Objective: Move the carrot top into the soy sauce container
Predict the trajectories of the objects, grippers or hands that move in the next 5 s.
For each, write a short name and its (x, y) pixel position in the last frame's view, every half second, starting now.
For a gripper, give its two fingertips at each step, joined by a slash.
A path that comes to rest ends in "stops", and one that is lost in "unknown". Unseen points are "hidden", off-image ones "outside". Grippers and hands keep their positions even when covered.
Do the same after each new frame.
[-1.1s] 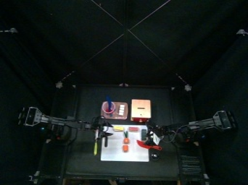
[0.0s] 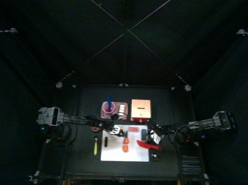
orange carrot top with green leaves: (126, 139) (126, 139) (126, 139) (126, 139) (126, 139) hidden hidden hidden (96, 128) (96, 127) (97, 126)
robot's left gripper: (119, 134)/(125, 136) (122, 135)/(129, 137) (123, 133)/(130, 135) (125, 137)/(132, 139) (126, 137)/(130, 139) (126, 131)/(128, 134) (113, 127)/(114, 131) (101, 125)/(101, 130) (99, 123)/(99, 127) stops

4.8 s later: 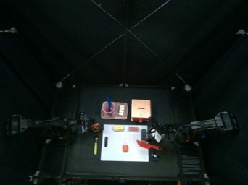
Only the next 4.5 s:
orange carrot top with green leaves: (96, 124) (98, 128) (99, 128) (99, 127) (99, 127) (99, 127) (99, 127) (99, 127) (99, 127) hidden
robot's left gripper: (98, 121)/(98, 124) (101, 125)/(101, 128) (101, 125)/(101, 128) (101, 124)/(101, 127) (101, 123)/(102, 127) (102, 122)/(103, 128) (101, 122)/(101, 129) (98, 121)/(98, 128) (102, 123)/(102, 130) (110, 126)/(109, 133)
robot's right gripper: (146, 140)/(147, 133) (146, 139)/(147, 133) (145, 138)/(147, 132) (145, 138)/(147, 132) (145, 138)/(147, 132) (145, 138)/(147, 132) (145, 138)/(147, 132) (144, 138)/(146, 132) (143, 137)/(145, 130) (141, 135)/(142, 127)

